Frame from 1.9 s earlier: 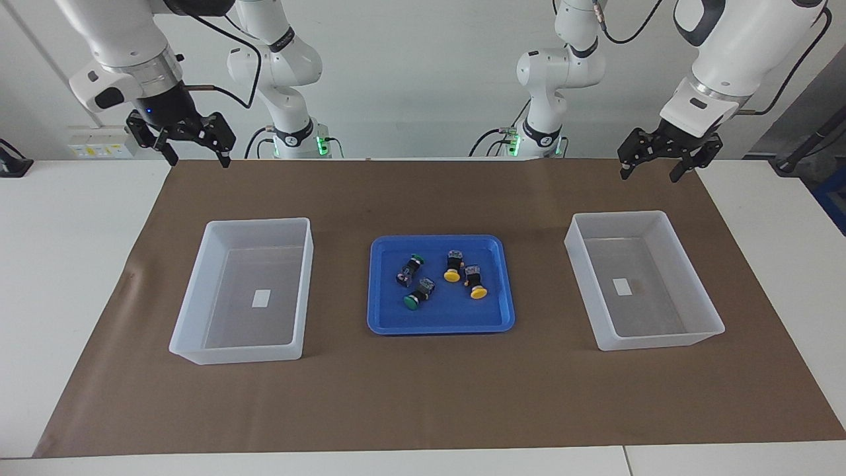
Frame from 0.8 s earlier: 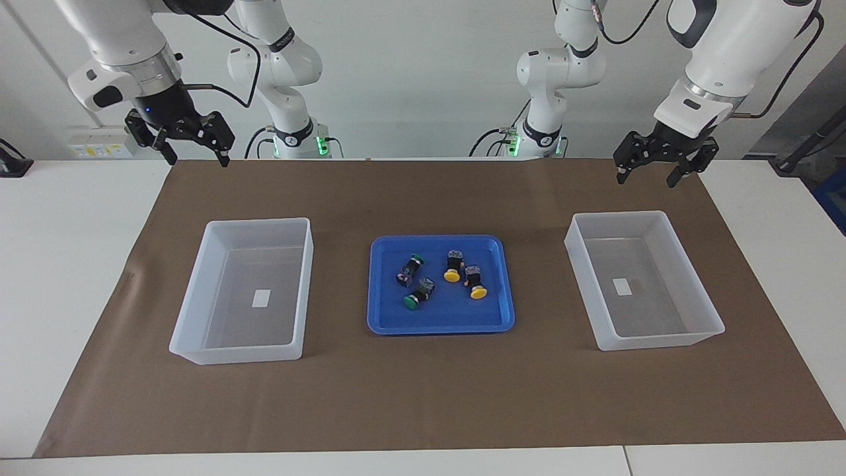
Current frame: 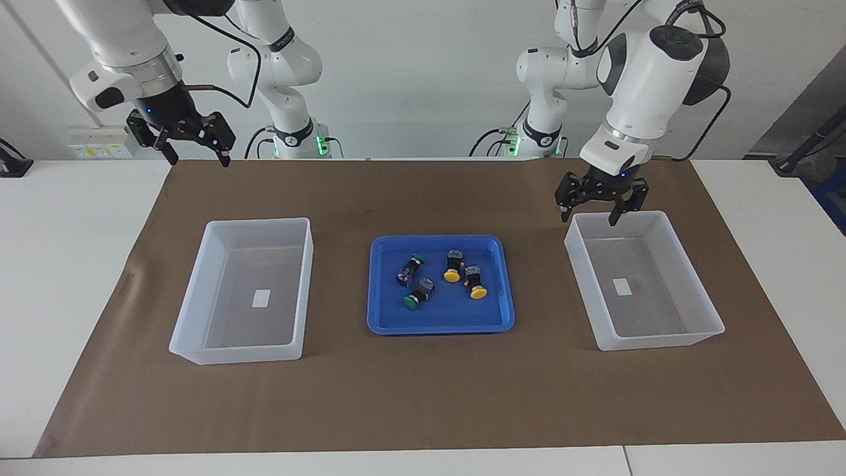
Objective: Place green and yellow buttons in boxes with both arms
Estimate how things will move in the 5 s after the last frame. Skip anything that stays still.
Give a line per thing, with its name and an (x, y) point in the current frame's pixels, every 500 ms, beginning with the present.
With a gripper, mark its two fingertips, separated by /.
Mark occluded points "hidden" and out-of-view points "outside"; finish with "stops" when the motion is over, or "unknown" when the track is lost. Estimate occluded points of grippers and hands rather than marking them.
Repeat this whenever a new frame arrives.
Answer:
yellow push button: (475, 282) (475, 282) (475, 282) (475, 282) (476, 282) (499, 283) (580, 281) (639, 283) (655, 292) (643, 310) (632, 321)
robot's left gripper: (569, 219)/(613, 222) (515, 255)/(555, 257) (491, 270)/(529, 272) (465, 281)/(499, 282) (466, 283)/(483, 283) (477, 284)/(493, 284) (568, 277)/(585, 275) (630, 284)/(647, 282) (646, 290)/(663, 289) (631, 311)/(648, 309) (622, 320)/(643, 319)
robot's right gripper: (176, 161)/(224, 163) (176, 161)/(224, 163) (176, 161)/(224, 163) (176, 161)/(224, 163) (176, 161)/(224, 163) (178, 161)/(227, 162) (245, 189)/(290, 192) (338, 239)/(377, 246) (376, 255)/(412, 263) (392, 264)/(426, 271) (396, 260)/(422, 266)

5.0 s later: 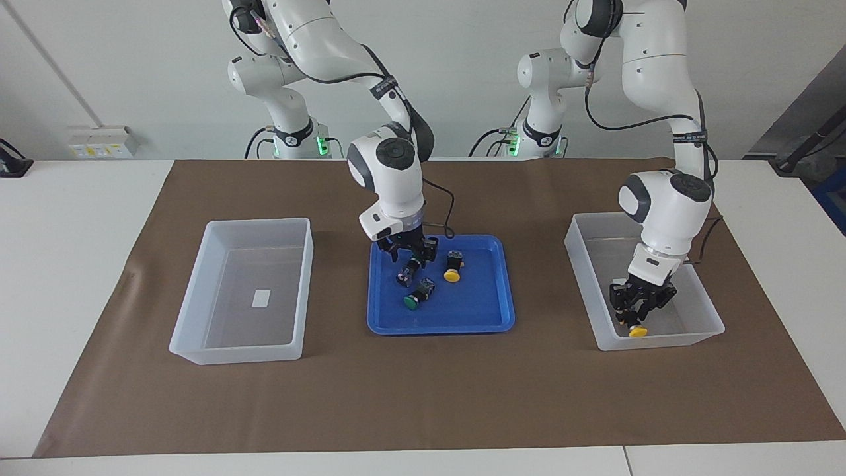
yellow push button: (453, 266) (453, 266) (453, 266) (453, 266) (453, 266) (453, 266) (453, 266) (467, 268) (534, 274) (624, 280) (660, 288)
green push button: (410, 270) (408, 270) (406, 270) (393, 263) (293, 264) (256, 292) (242, 308) stops
robot's left gripper: (622, 320)/(643, 319) (624, 314)/(662, 313) (616, 278)/(657, 279) (573, 270)/(615, 272) (506, 263)/(546, 267) (461, 261)/(497, 267) (437, 260)/(471, 266) (445, 265)/(460, 268) (516, 269)/(533, 270) (618, 278)/(635, 277) (644, 283)/(660, 283)
robot's right gripper: (396, 260)/(422, 266) (396, 262)/(420, 267) (401, 267)/(416, 269) (389, 259)/(402, 261) (292, 257)/(306, 258) (231, 286)/(245, 286) (236, 310)/(252, 308) (224, 306)/(265, 302) (258, 281)/(299, 284) (349, 266)/(385, 276) (406, 269)/(440, 278)

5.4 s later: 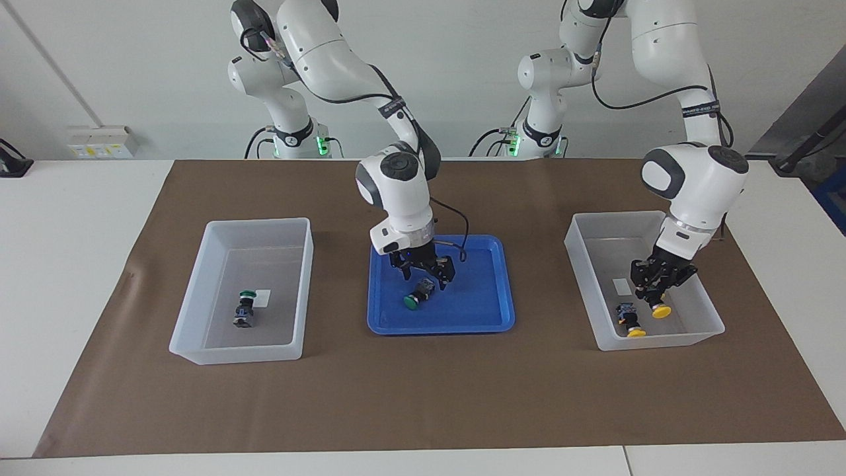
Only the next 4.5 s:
yellow push button: (657, 300) (652, 318) stops
green push button: (419, 294) (419, 294) (366, 285) (286, 281) (271, 281) stops
robot's left gripper: (642, 298)/(658, 297) (642, 310)/(662, 310) (638, 306)/(675, 306) (628, 270)/(667, 274) (605, 227)/(647, 230) (627, 199)/(674, 202) (631, 195)/(678, 199) (632, 193)/(680, 196) (632, 192)/(679, 195) (626, 184)/(672, 187)
robot's right gripper: (410, 279)/(442, 288) (416, 289)/(432, 294) (368, 281)/(386, 284) (273, 274)/(293, 273) (256, 273)/(274, 269) (255, 275)/(283, 268) (240, 267)/(282, 264) (209, 224)/(255, 227) (177, 181)/(226, 186) (143, 150)/(193, 156)

